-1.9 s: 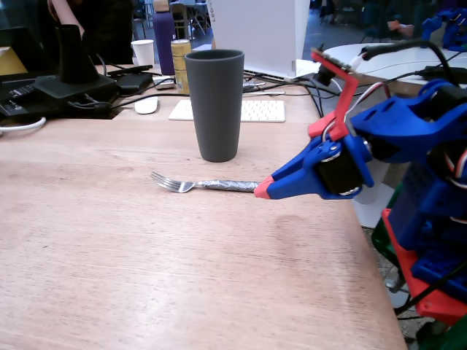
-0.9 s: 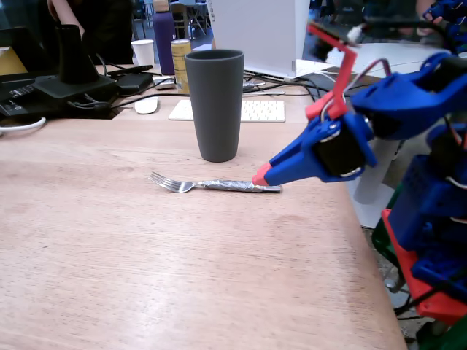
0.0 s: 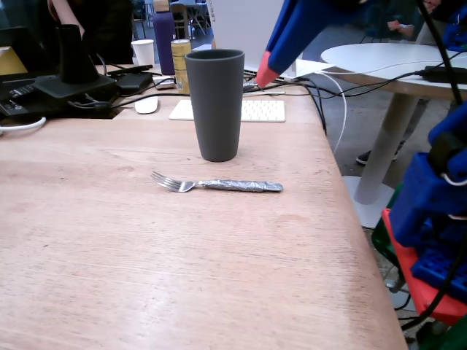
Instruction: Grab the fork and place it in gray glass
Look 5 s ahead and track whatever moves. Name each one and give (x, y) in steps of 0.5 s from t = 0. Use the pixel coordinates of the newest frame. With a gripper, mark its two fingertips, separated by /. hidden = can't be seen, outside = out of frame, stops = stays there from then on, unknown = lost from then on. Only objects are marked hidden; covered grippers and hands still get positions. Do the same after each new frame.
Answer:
silver fork with taped handle: (217, 185) (217, 185) (217, 185) (217, 185) (217, 185) (217, 185) (217, 185) (218, 184) (219, 182) (228, 169) (231, 104)
gripper: (262, 86)/(262, 86) (243, 103)/(243, 103) (205, 145)/(205, 145) (208, 154)/(208, 154) (206, 153)/(208, 148) (220, 168)/(227, 144) (225, 172)/(234, 150) (226, 181)/(233, 158) (225, 181)/(226, 177) (225, 181)/(226, 177) (247, 94)/(247, 90)

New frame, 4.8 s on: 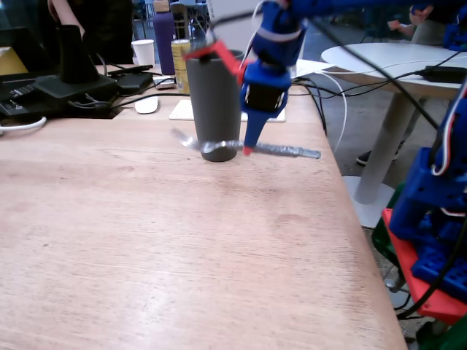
silver fork with taped handle: (247, 147) (207, 39) (188, 36) (193, 56) (180, 17) (197, 9) (201, 29) (208, 74) (217, 92) stops
gripper: (248, 140)/(249, 136) (202, 37)/(204, 32) (179, 29)/(183, 25) (189, 55)/(192, 51) outside outside (181, 14)/(185, 12) (187, 31)/(191, 29) (186, 30)/(203, 23) outside (200, 93)/(210, 83)

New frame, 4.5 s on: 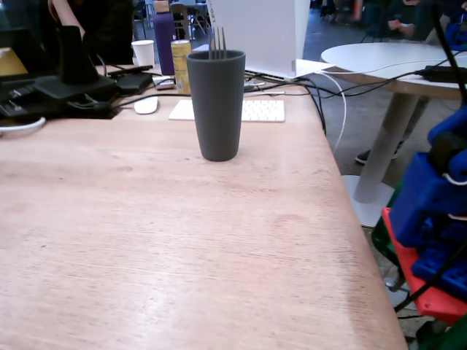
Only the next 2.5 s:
gripper: outside (200, 93)/(210, 83) (240, 170)/(240, 170) (255, 190)/(255, 190) stops

